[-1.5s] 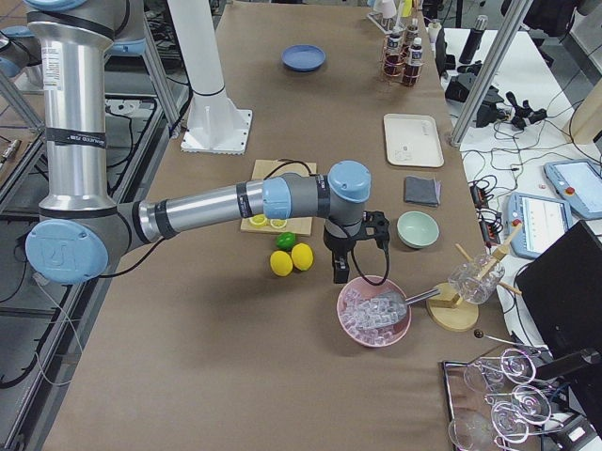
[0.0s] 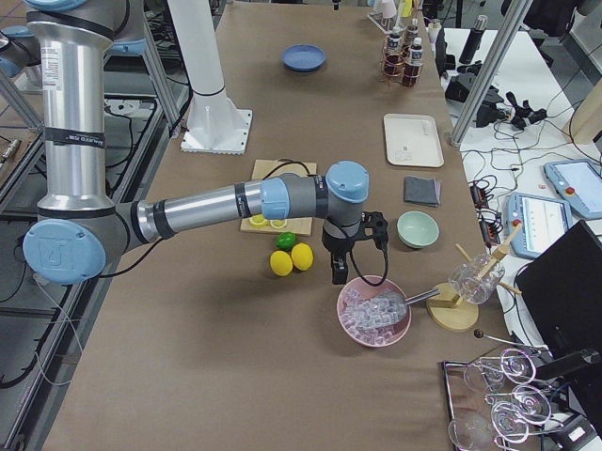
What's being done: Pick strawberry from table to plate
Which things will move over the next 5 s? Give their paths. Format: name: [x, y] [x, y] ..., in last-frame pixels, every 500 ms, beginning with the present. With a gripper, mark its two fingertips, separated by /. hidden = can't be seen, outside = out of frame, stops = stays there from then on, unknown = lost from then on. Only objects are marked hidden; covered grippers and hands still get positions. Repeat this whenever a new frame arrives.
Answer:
right gripper: [339, 284]/[339, 278] [338, 285]/[338, 279] [337, 286]/[337, 281] [336, 285]/[336, 280] [336, 277]/[336, 272] [336, 266]/[335, 260] [336, 255]/[335, 250] [336, 253]/[335, 248] [337, 251]/[336, 246] [339, 248]/[338, 243] [342, 245]/[340, 240]
left gripper: [336, 10]/[336, 8] [335, 12]/[335, 11] [334, 15]/[334, 13] [331, 20]/[331, 18] [328, 29]/[328, 27] [324, 40]/[324, 38] [320, 50]/[320, 47] [316, 50]/[316, 47] [312, 50]/[312, 47] stops

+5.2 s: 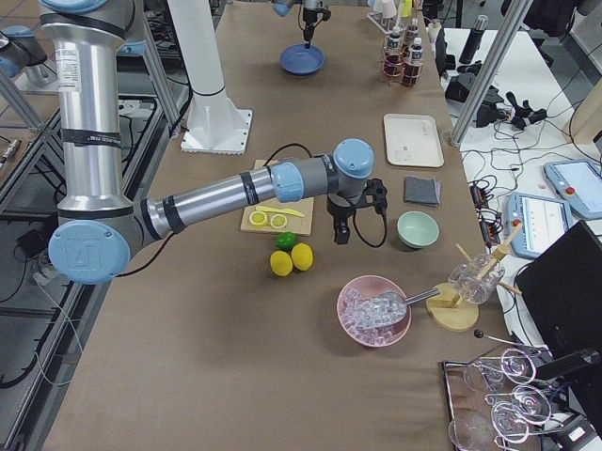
blue plate: [302, 59] [312, 75] [323, 90] [327, 103] [325, 114] [324, 121] stops
small red strawberry: hidden hidden hidden [339, 223] [339, 223] [340, 218] [343, 210] [341, 166] [328, 133] [322, 124] [323, 125]
right gripper: [342, 244]/[340, 239] [346, 238]/[344, 232] [350, 232]/[348, 226] [350, 229]/[348, 223] [346, 231]/[343, 225] [345, 226]/[341, 220] [346, 214]/[342, 210] [343, 169]/[340, 166] [329, 136]/[326, 134] [330, 143]/[327, 141] [343, 171]/[340, 167]
left gripper: [308, 49]/[308, 47] [315, 63]/[315, 62] [323, 78]/[323, 76] [326, 90]/[326, 89] [324, 100]/[324, 99] [322, 106]/[322, 104] [322, 108]/[322, 105] [330, 95]/[330, 92] [340, 76]/[340, 73] [345, 57]/[345, 55] [349, 41]/[349, 38]

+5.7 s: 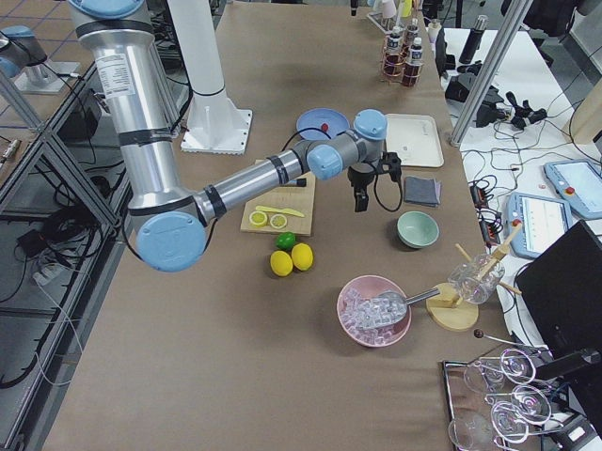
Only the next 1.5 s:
right gripper: [361, 211]/[359, 207] [355, 249]/[354, 243] [350, 286]/[349, 280] [345, 316]/[345, 309]

